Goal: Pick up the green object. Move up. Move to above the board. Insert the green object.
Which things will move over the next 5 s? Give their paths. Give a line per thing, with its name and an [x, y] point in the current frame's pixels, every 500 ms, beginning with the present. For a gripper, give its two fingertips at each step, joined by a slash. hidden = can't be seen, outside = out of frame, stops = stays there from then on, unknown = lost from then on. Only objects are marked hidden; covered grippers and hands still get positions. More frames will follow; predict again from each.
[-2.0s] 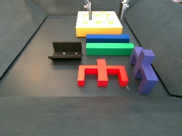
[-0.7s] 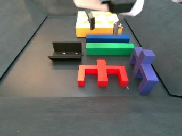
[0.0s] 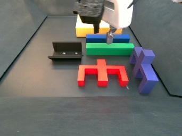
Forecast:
green rectangular bar: [110, 49] [110, 49] [110, 49] [110, 49] [110, 49] [109, 50] [109, 50] [109, 51] [108, 51] [111, 32] [113, 12]
gripper: [96, 33]/[108, 42] [99, 31]/[103, 42] [104, 33]/[107, 44] [105, 41]/[108, 52] [108, 43]/[111, 53] [109, 44]/[112, 55] [109, 46]/[110, 51] [109, 47]/[110, 52] [108, 47]/[109, 52] [106, 42]/[107, 46] [111, 15]/[113, 19]

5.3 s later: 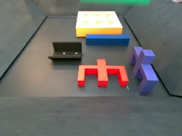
green rectangular bar: [115, 1] hidden hidden hidden hidden hidden hidden hidden [113, 3] [107, 9] [106, 12]
gripper: outside outside outside outside outside outside outside outside outside [102, 6]/[109, 6] [101, 10]/[107, 10]

